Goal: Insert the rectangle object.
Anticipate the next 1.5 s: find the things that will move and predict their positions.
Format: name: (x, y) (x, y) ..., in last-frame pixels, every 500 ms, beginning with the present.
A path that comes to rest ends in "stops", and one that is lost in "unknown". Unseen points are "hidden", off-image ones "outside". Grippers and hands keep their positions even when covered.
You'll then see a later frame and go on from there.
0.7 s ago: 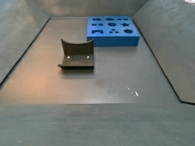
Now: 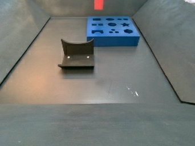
red rectangular peg: (99, 4) (99, 8) (95, 10) (98, 10)

